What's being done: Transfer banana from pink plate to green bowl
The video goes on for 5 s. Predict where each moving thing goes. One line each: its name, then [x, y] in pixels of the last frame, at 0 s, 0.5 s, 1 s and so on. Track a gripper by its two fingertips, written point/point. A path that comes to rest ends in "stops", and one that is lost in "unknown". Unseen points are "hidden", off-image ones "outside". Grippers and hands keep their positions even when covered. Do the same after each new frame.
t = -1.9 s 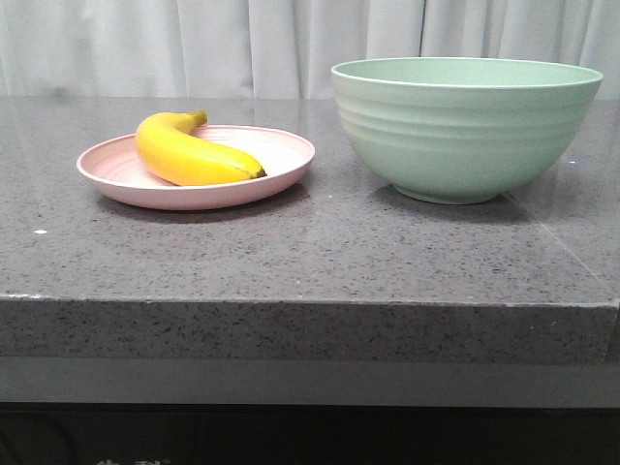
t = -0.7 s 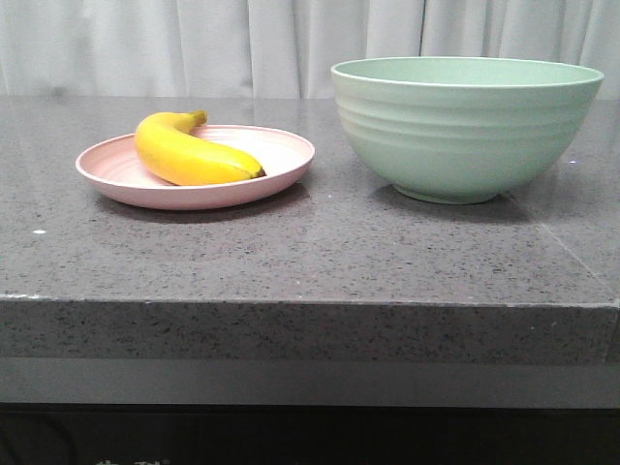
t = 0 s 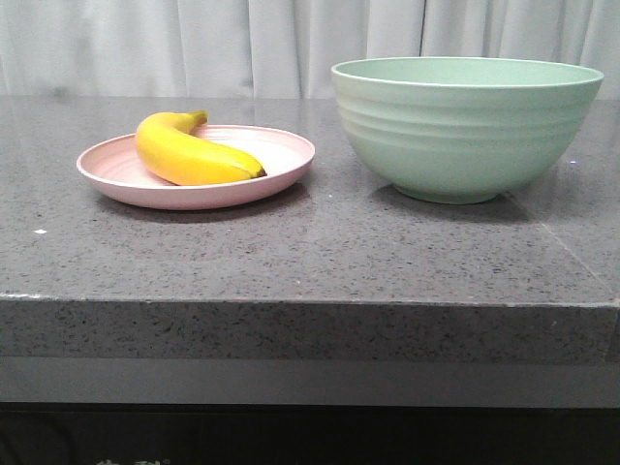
yellow banana: [190, 152] [190, 152] [190, 152] [190, 152] [190, 152] [190, 152] [190, 152] [188, 152] [188, 132] [133, 22] hidden
left gripper: outside outside outside outside [68, 94]/[177, 79] [108, 123]/[208, 113] [123, 145]/[215, 139] [133, 160]/[207, 150] [150, 141]/[207, 139] outside outside

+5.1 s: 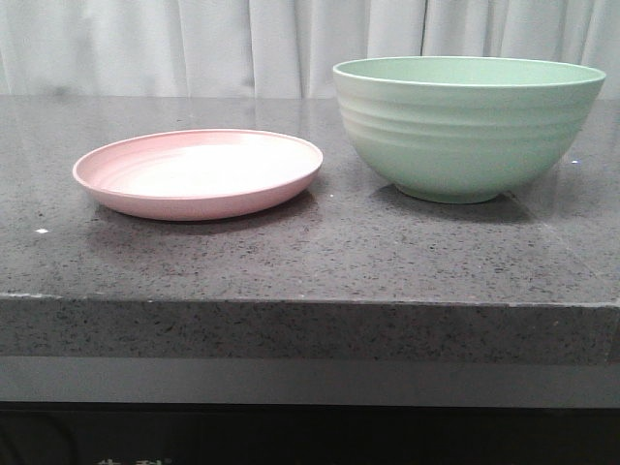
yellow banana: hidden hidden hidden hidden hidden hidden hidden hidden [246, 12] [322, 18] [442, 24]

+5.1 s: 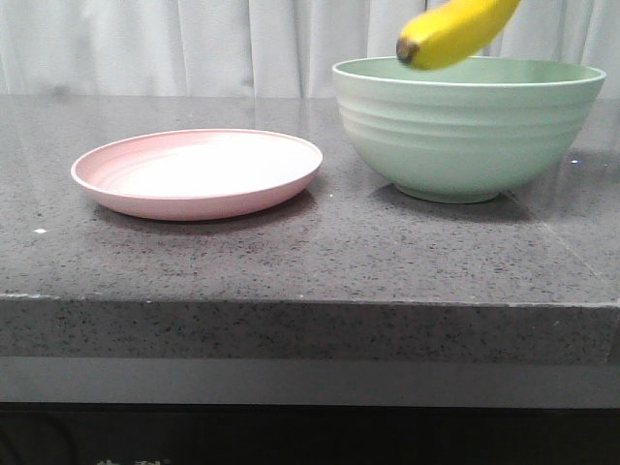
yellow banana: [466, 25] [488, 64] [494, 64] stops

